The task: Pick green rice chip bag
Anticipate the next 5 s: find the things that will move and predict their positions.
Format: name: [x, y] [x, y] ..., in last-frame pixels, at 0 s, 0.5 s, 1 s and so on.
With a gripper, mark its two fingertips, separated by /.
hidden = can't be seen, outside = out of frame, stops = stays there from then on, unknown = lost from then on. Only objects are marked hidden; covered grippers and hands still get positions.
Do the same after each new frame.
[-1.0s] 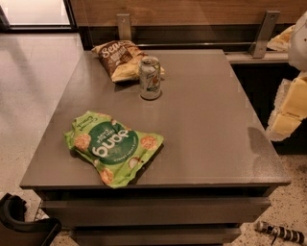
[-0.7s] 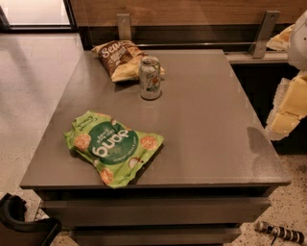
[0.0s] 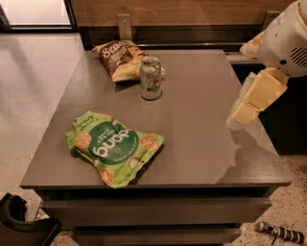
green rice chip bag: [112, 147] [112, 147] [112, 147] [112, 147] [112, 147] [112, 147] [112, 147] [112, 147] [112, 145] [109, 142] [110, 136]
robot gripper: [231, 125]/[242, 49] [195, 128]/[217, 55] [163, 132]/[195, 59] [139, 136]/[178, 63] [131, 139]/[170, 68] [114, 149]/[154, 79] [96, 158]/[137, 90] [85, 164]/[126, 102] [86, 166]/[124, 116] [93, 157]/[116, 129] [97, 150]/[113, 130]

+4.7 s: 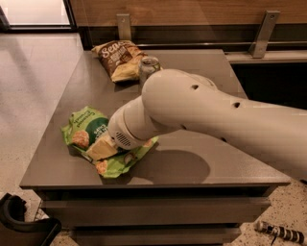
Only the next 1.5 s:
green rice chip bag: [108, 141] [110, 133] [112, 126] [114, 121]
robot gripper: [95, 155]/[113, 133] [97, 148]/[113, 128] [99, 140]/[113, 123] [100, 135]/[113, 120]

